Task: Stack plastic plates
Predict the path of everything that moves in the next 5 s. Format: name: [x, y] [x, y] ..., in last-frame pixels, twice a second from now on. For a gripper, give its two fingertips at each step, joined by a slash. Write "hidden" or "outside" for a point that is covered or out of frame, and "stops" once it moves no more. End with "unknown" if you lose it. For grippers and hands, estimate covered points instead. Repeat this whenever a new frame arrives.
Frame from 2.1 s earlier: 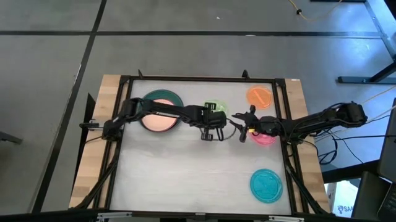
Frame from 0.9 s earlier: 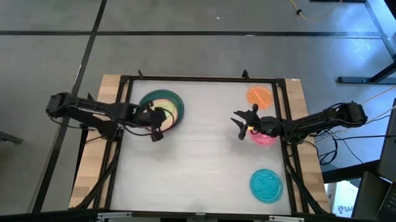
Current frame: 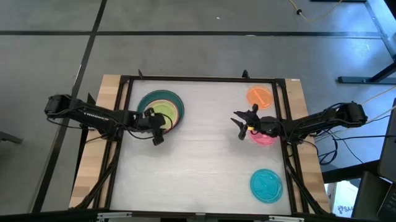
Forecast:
orange plastic plate: [259, 97] [259, 97] [259, 97] [259, 96] [252, 95] [225, 98] [199, 104] [179, 110] [166, 116] [164, 119] [164, 120]
robot's left gripper: [164, 124]/[166, 129] [174, 128]/[175, 134] [171, 144]/[170, 151] [170, 147]/[169, 154] [170, 146]/[170, 153] [170, 141]/[171, 147] [163, 122]/[165, 129] [163, 124]/[165, 131] [161, 120]/[164, 126] stops
robot's right gripper: [231, 118]/[233, 113] [238, 109]/[241, 104] [247, 105]/[251, 101] [247, 104]/[251, 101] [248, 101]/[248, 101] [225, 107]/[225, 107] [195, 118]/[195, 118] [172, 123]/[172, 123] [168, 125]/[168, 125] [168, 127]/[168, 127] [176, 130]/[176, 123]

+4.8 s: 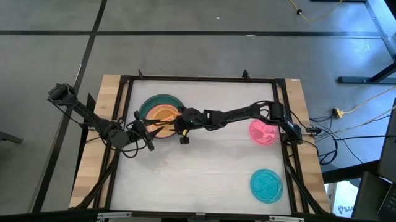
bright pink plastic plate: [263, 131] [263, 131] [263, 131] [263, 131] [251, 132] [236, 132] [213, 140] [205, 143] [204, 143] [204, 143] [201, 141]
robot's left gripper: [161, 120]/[164, 126] [162, 122]/[165, 128] [162, 123]/[165, 129] [162, 123]/[165, 129] [162, 123]/[165, 129] [165, 129]/[166, 136] [171, 135]/[172, 141] [180, 139]/[179, 145] [192, 146]/[191, 152] [200, 153]/[198, 159] [198, 153]/[198, 153]
robot's right gripper: [169, 129]/[169, 124] [204, 141]/[203, 134] [240, 145]/[242, 139] [257, 145]/[259, 140] [257, 142]/[257, 141] [243, 143]/[243, 143] [217, 153]/[217, 153] [209, 158]/[208, 154] [209, 160]/[207, 153] [209, 158]/[208, 151] [206, 156]/[205, 148]

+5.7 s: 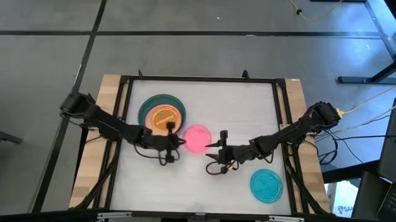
bright pink plastic plate: [197, 139] [197, 139] [197, 139] [197, 139] [197, 139] [197, 139] [197, 139] [197, 141] [196, 143] [182, 131] [167, 124]
robot's left gripper: [187, 142]/[187, 143] [178, 137]/[178, 138] [186, 145]/[185, 152] [194, 152]/[193, 159] [194, 153]/[192, 159] [193, 149]/[192, 155] [193, 150]/[192, 152] [194, 158]/[194, 158] [192, 155]/[192, 155] [180, 144]/[180, 144] [170, 133]/[170, 133]
robot's right gripper: [205, 153]/[205, 146] [206, 152]/[205, 145] [206, 154]/[205, 147] [206, 154]/[206, 147] [207, 154]/[206, 147] [207, 154]/[206, 147] [207, 154]/[206, 147] [205, 151]/[205, 143] [213, 146]/[213, 139] stops

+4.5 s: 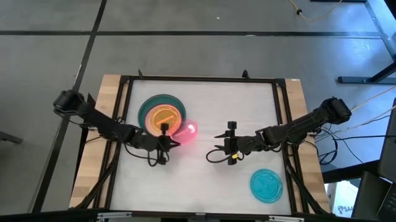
bright pink plastic plate: [183, 132] [167, 125] [164, 120] stops
robot's left gripper: [181, 145]/[181, 145] [171, 134]/[171, 134] [167, 130]/[168, 131] [171, 130]/[172, 136] [182, 144]/[181, 150] stops
robot's right gripper: [214, 145]/[215, 138] [214, 145]/[214, 138] [212, 146]/[213, 139] [213, 151]/[212, 144] [214, 150]/[213, 143] [232, 147]/[231, 140] [259, 160]/[261, 155] [264, 174]/[266, 169] [258, 177]/[259, 174] [257, 174]/[257, 174] [239, 158]/[239, 157]

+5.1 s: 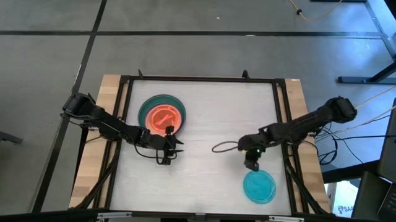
turquoise plastic plate: [259, 186] [250, 180] [237, 165] [221, 144] [215, 142] [215, 142] [210, 140] [191, 133] [165, 123] [162, 120] [163, 120]
robot's left gripper: [184, 144]/[184, 150] [184, 144]/[184, 150] [184, 144]/[184, 149] [185, 143]/[185, 149] [194, 146]/[193, 151] [210, 151]/[208, 156] [208, 152]/[207, 152] [195, 144]/[195, 144] [169, 133]/[169, 133] [166, 128]/[166, 129] [175, 125]/[176, 131]
robot's right gripper: [244, 164]/[244, 164] [253, 188]/[253, 188] [227, 158]/[227, 158] [208, 134]/[208, 134] [207, 124]/[207, 124] [216, 125]/[216, 125] [216, 124]/[216, 124] [228, 119]/[228, 119] [230, 116]/[230, 116] [227, 119]/[227, 119] [223, 127]/[225, 122]

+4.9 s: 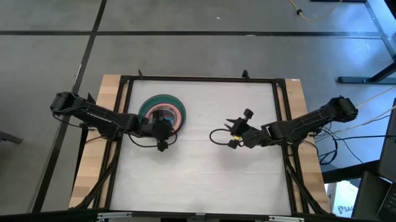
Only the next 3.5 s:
robot's left gripper: [172, 126]/[173, 132] [179, 122]/[180, 127] [166, 119]/[166, 120] [160, 116]/[160, 116] [160, 122]/[160, 123] [157, 128]/[157, 129] stops
robot's right gripper: [225, 123]/[226, 120] [223, 128]/[224, 121] [223, 122]/[223, 118] [238, 119]/[238, 117] [247, 116]/[247, 116] stops

